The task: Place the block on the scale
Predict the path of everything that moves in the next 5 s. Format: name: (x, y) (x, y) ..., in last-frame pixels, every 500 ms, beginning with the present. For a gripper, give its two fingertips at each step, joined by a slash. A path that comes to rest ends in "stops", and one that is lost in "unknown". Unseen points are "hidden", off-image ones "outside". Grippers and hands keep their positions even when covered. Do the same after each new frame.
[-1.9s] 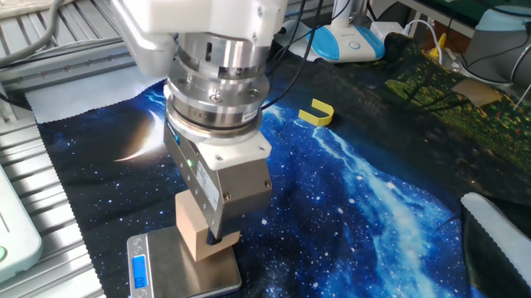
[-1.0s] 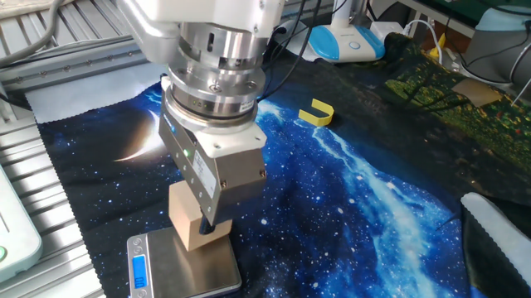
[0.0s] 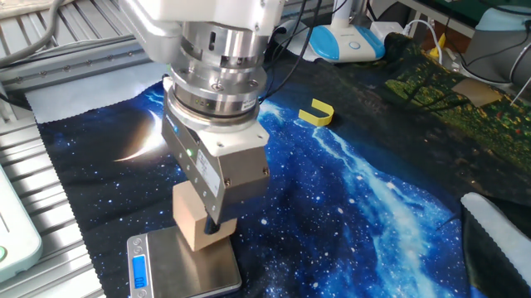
wooden block: (202, 213) (210, 209) (200, 217) (188, 226) (178, 233) (165, 241) (164, 233) (169, 236) (174, 239) (174, 240) (171, 242)
robot gripper: (211, 232)/(193, 194) (218, 228)/(201, 190) (208, 236)/(191, 197) (195, 245)/(179, 206) (184, 253)/(169, 213) (166, 263)/(160, 219) (164, 256)/(162, 212) (169, 259)/(166, 215) (174, 262)/(169, 217) (174, 264)/(170, 219) (170, 266)/(167, 221)

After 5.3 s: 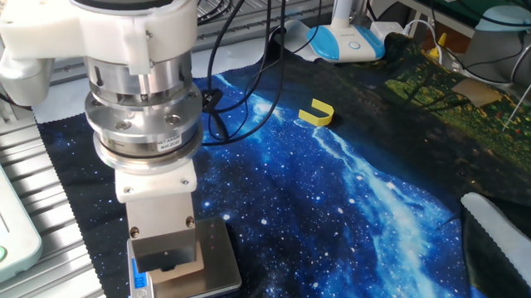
wooden block: (168, 243) (172, 244) (175, 244) (176, 246) (176, 249) (177, 250) (180, 252) (181, 252) (179, 252) (178, 252) (182, 250)
robot gripper: (168, 267)/(165, 222) (171, 268)/(168, 223) (175, 269)/(171, 223) (175, 272)/(171, 226) (175, 274)/(172, 228) (177, 275)/(173, 229) (179, 277)/(175, 231) (180, 279)/(176, 232) (179, 279)/(175, 232) (178, 278)/(174, 232) (182, 274)/(177, 228)

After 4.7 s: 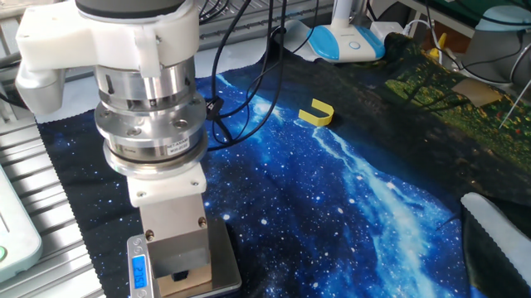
robot gripper: (180, 277)/(175, 231) (183, 272)/(178, 227) (184, 273)/(178, 227) (187, 275)/(179, 226) (194, 280)/(180, 217) (197, 273)/(181, 208) (205, 252)/(187, 190) (195, 219)/(182, 169) (197, 200)/(186, 161) (203, 180)/(195, 154) (207, 168)/(200, 150)

